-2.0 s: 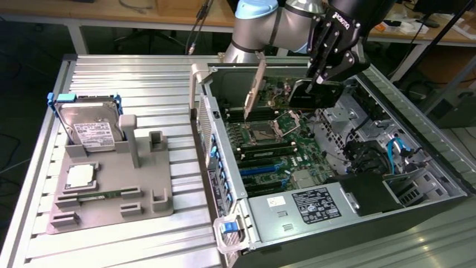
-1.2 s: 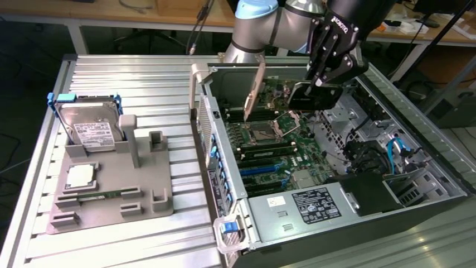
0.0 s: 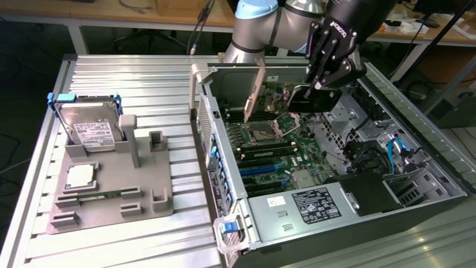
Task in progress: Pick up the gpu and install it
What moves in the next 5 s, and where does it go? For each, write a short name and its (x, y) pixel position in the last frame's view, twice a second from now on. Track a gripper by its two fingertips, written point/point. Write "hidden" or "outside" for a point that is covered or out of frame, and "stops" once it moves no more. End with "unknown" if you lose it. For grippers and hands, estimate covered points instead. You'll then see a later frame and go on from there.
graphics card with black fan: (292, 97) (292, 98) (291, 99) (290, 101) (289, 103) (287, 107) (286, 111) (283, 116) (282, 118) (281, 119) (280, 123)
gripper: (307, 90)/(310, 96) (306, 91)/(310, 97) (306, 91)/(310, 98) (306, 92)/(310, 99) (304, 95)/(308, 102) (302, 101)/(305, 107) (300, 104)/(304, 111) (298, 109)/(301, 115) (297, 111)/(300, 118) stops

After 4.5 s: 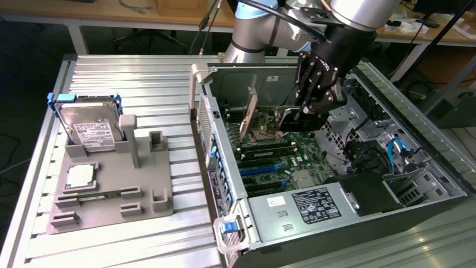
graphics card with black fan: (281, 119) (280, 123) (279, 127) (279, 130) (277, 134) (276, 137) (274, 141) (272, 144) (270, 146) (268, 148) (266, 150)
gripper: (297, 111)/(300, 118) (297, 113)/(300, 120) (296, 118)/(299, 125) (295, 123)/(298, 130) (293, 126)/(297, 133) (292, 130)/(295, 137) (288, 134)/(291, 140) (284, 137)/(287, 143) (279, 140)/(282, 146) stops

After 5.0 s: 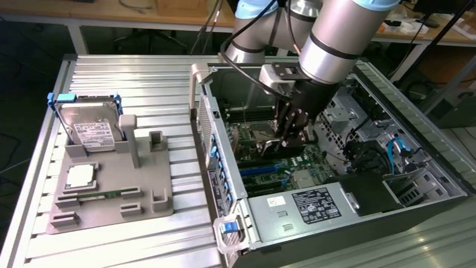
gripper: (278, 142)/(280, 149) (276, 145)/(279, 151) (274, 147)/(277, 153) (271, 148)/(274, 155) stops

